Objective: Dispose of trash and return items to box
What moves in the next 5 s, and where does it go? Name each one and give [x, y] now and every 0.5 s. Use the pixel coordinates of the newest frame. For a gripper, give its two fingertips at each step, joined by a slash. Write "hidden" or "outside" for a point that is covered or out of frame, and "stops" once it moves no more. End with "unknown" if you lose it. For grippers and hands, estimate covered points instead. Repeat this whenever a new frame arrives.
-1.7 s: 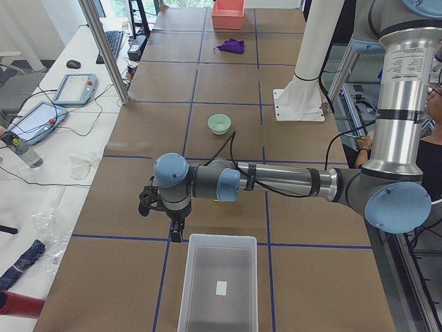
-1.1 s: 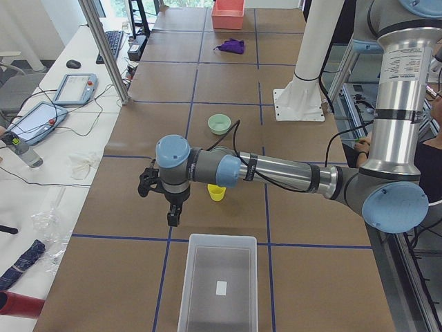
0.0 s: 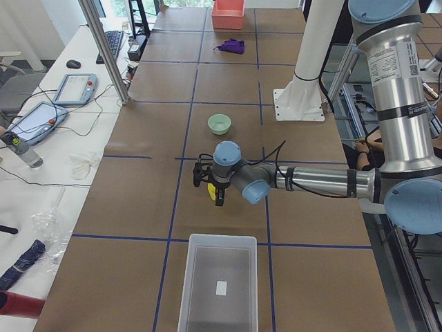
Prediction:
yellow cup: [217, 190] [217, 190] [217, 190] [217, 190] [216, 185] [215, 177] [215, 171] [214, 168] [202, 165] [190, 166] [179, 169]
robot's left gripper: [218, 202]/[219, 182] [216, 204]/[217, 185] [217, 204]/[218, 186] [217, 204]/[218, 189] [216, 199]/[217, 194] [215, 190]/[215, 189] [214, 177]/[214, 176] [213, 174]/[213, 173] [203, 172]/[203, 171] [185, 167]/[185, 166] [177, 172]/[177, 171]
robot's right gripper: [215, 2]/outside [215, 2]/outside [215, 2]/outside [215, 2]/outside [215, 2]/outside [215, 2]/outside [214, 2]/outside [217, 12]/[217, 8] [221, 26]/[221, 21] [226, 40]/[226, 35] [232, 51]/[231, 45]

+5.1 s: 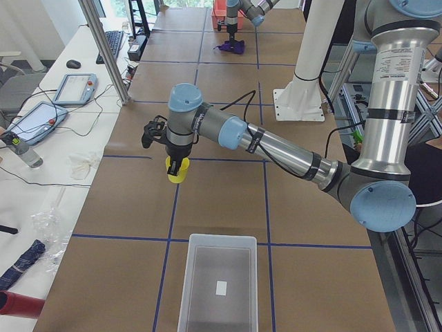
yellow cup: [177, 169] [182, 189] [187, 209] [195, 229] [212, 251] [225, 263] [229, 255] stops
purple cloth: [231, 46] [231, 42] [231, 38] [230, 32] [227, 23] [225, 13] [226, 5] [226, 4] [227, 2] hidden hidden
robot's left gripper: [175, 174]/[175, 173] [171, 183]/[171, 183] [174, 203]/[174, 203] [196, 238]/[196, 237] [219, 271]/[219, 270] [222, 268]/[223, 267] [226, 259]/[226, 258] [226, 263]/[227, 259] [211, 257]/[219, 233] [196, 214]/[204, 192] [190, 181]/[194, 160]
robot's right gripper: [232, 52]/[232, 45] [234, 51]/[234, 47] [235, 44]/[235, 43] [231, 34]/[231, 33] [227, 25]/[227, 24] [225, 14]/[225, 14] [226, 4]/[226, 3] [226, 2]/[225, 1] [226, 1]/[226, 0] outside outside

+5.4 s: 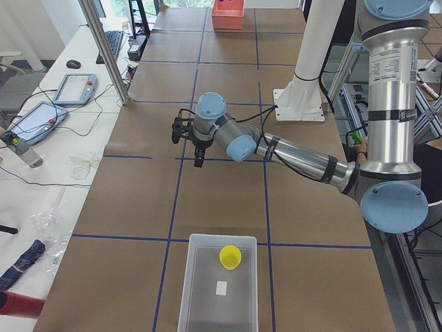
pale green bowl: hidden hidden hidden hidden [219, 124] [219, 124] [219, 124] [217, 121] [211, 113] [201, 121] [189, 135]
purple cloth: hidden [226, 1] [225, 5] [223, 10] [222, 14] stops
robot's left gripper: [196, 165]/[199, 144] [205, 155]/[206, 135] [212, 139]/[211, 121] [221, 128]/[218, 112] [223, 128]/[220, 115] [224, 133]/[220, 120] [224, 137]/[220, 125] [222, 135]/[221, 132] [219, 124]/[219, 123] [201, 123]/[201, 123] [188, 140]/[188, 140]
robot's right gripper: outside outside [223, 3]/outside [219, 0]/outside [219, 1]/outside [217, 3]/outside [219, 3]/outside [219, 3]/outside [219, 4]/outside [219, 5]/[221, 0] [221, 7]/[222, 2]

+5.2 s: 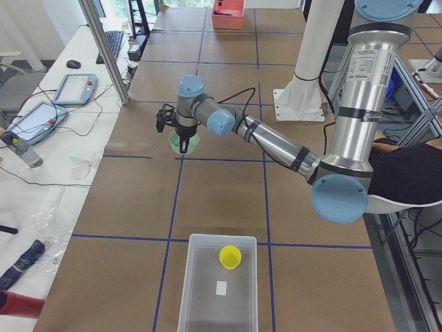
pale green bowl: [184, 142] [190, 184] [196, 226] [202, 269] [220, 297] [220, 312] [220, 316] stops
robot's left gripper: [183, 152]/[183, 152] [172, 194]/[172, 194] [172, 249]/[172, 248] [196, 286]/[196, 285] [216, 313]/[216, 312] [215, 320]/[216, 314] [198, 309]/[203, 280] [189, 266]/[192, 238] [191, 241]/[193, 216] [191, 236]/[194, 211] [191, 238]/[193, 213]

